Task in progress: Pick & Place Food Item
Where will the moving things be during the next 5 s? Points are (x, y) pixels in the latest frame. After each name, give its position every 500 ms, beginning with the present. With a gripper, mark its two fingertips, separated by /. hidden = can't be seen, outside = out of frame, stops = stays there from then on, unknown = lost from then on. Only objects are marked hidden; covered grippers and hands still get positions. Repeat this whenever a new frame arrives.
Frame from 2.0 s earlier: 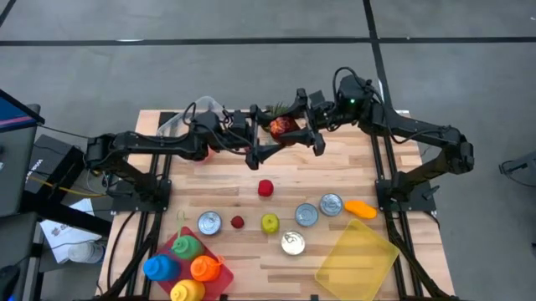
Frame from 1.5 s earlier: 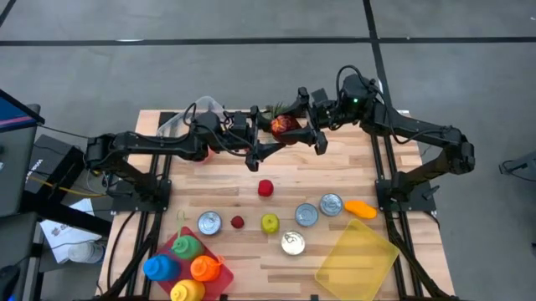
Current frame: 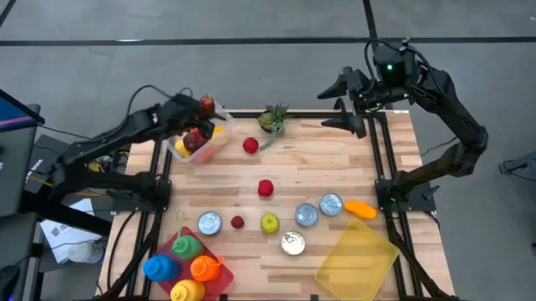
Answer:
dark red apple: (204, 107) (208, 117) (210, 123) hidden hidden (210, 123) (210, 123) (210, 123) hidden hidden hidden
bright red apple: (265, 188) (265, 188) (265, 188) (265, 188) (265, 188) (265, 188) (267, 184) (258, 174) (234, 153) (210, 132) (206, 123)
robot's left gripper: (197, 111)/(209, 118) (194, 120)/(208, 127) (212, 110)/(226, 117) (256, 148)/(262, 165) (269, 170)/(272, 187) (268, 178)/(270, 195) (266, 181)/(267, 194) (271, 160)/(275, 173) (222, 119)/(211, 133) (210, 117)/(198, 132) (220, 115)/(216, 131)
robot's right gripper: (322, 124)/(319, 100) (323, 127)/(319, 103) (330, 134)/(326, 111) (334, 168)/(333, 151) (332, 185)/(333, 169) (329, 183)/(331, 167) (329, 183)/(331, 167) (329, 183)/(330, 167) (326, 180)/(328, 164) (361, 156)/(359, 146) (380, 161)/(380, 161)

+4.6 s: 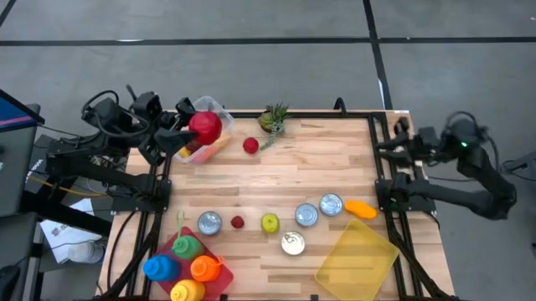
bright red apple: (205, 128) (206, 122) (207, 117) (204, 116) (200, 119) (196, 121) (193, 123) (193, 125) (193, 125) hidden hidden
robot's left gripper: (210, 117)/(199, 133) (222, 115)/(220, 129) (209, 110)/(219, 119) (199, 112)/(212, 119) (191, 113)/(204, 119) (187, 113)/(200, 117) (187, 116)/(202, 121) (206, 115)/(221, 122) (248, 119)/(259, 131) (251, 133)/(258, 148) (249, 135)/(255, 151)
robot's right gripper: (373, 153)/(372, 148) (366, 164)/(366, 164) (338, 182)/(338, 182) stops

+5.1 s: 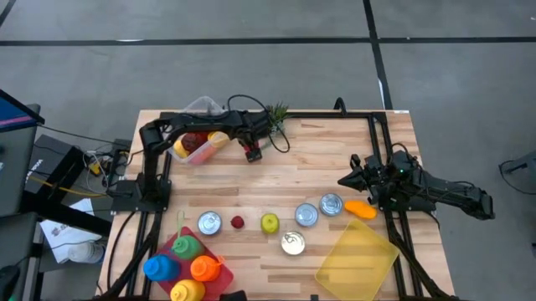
round red fruit: (250, 145) (252, 145) (254, 144) hidden hidden hidden hidden (179, 136) (177, 137) stops
robot's left gripper: (248, 136)/(254, 152) (248, 140)/(253, 152) (261, 142)/(268, 152) (225, 138)/(214, 147) (208, 106)/(212, 118) (169, 135)/(185, 138) (173, 134)/(189, 136) (171, 132)/(187, 135) (174, 133)/(195, 135) (248, 149)/(256, 159) (275, 202)/(276, 224)

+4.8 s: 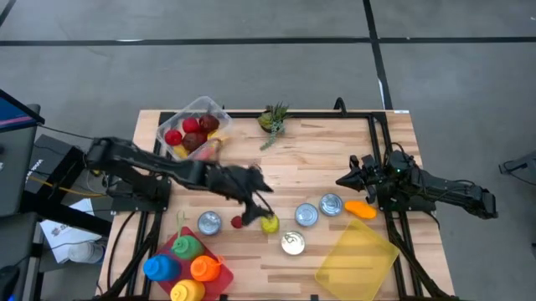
green apple: (270, 223) (270, 223) (269, 220) (270, 209) (260, 177) (223, 151) (202, 108) (193, 130) (189, 143) (188, 147) (188, 150)
robot's left gripper: (273, 191)/(274, 212) (279, 212)/(280, 232) (270, 209)/(273, 229) (272, 205)/(276, 221) (264, 172)/(265, 183) (232, 147)/(222, 156) (197, 103)/(214, 106) (175, 134)/(194, 135) (177, 138)/(196, 142) (178, 140)/(196, 146) (177, 142)/(198, 150)

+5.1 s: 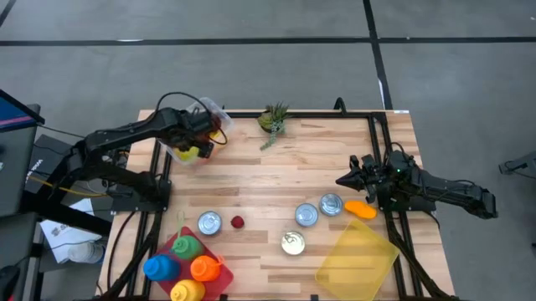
small dark red fruit: (238, 222) hidden hidden hidden hidden hidden hidden hidden hidden hidden (243, 179)
robot's left gripper: (181, 144)/(201, 152) (221, 151)/(234, 161) (248, 218)/(251, 239) (242, 212)/(243, 233) (236, 212)/(238, 231) (242, 214)/(245, 227) (245, 215)/(247, 223) (243, 210)/(246, 227) (235, 212)/(238, 227) (239, 217)/(242, 227) (265, 195)/(264, 203)

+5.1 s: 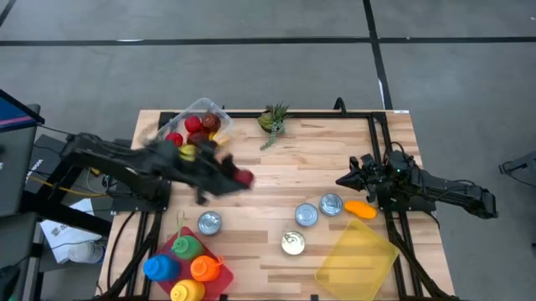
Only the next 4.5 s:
small dark red fruit: (243, 179) (198, 136) (203, 116) (210, 120) hidden hidden (222, 130) stops
robot's left gripper: (255, 181)/(251, 189) (199, 141)/(187, 149) (204, 102)/(214, 105) (214, 125)/(223, 126) (213, 125)/(224, 126) (221, 116)/(233, 116) (213, 102)/(219, 104) (221, 123)/(222, 129) (217, 131)/(217, 142) (212, 132)/(211, 143)
robot's right gripper: (336, 182)/(336, 182) (336, 182)/(336, 182) (336, 182)/(336, 182) (336, 182)/(336, 182) (336, 182)/(336, 182) (337, 182)/(337, 182) (335, 162)/(336, 160) (350, 188)/(357, 178) (349, 207)/(357, 196) (351, 212)/(359, 200)

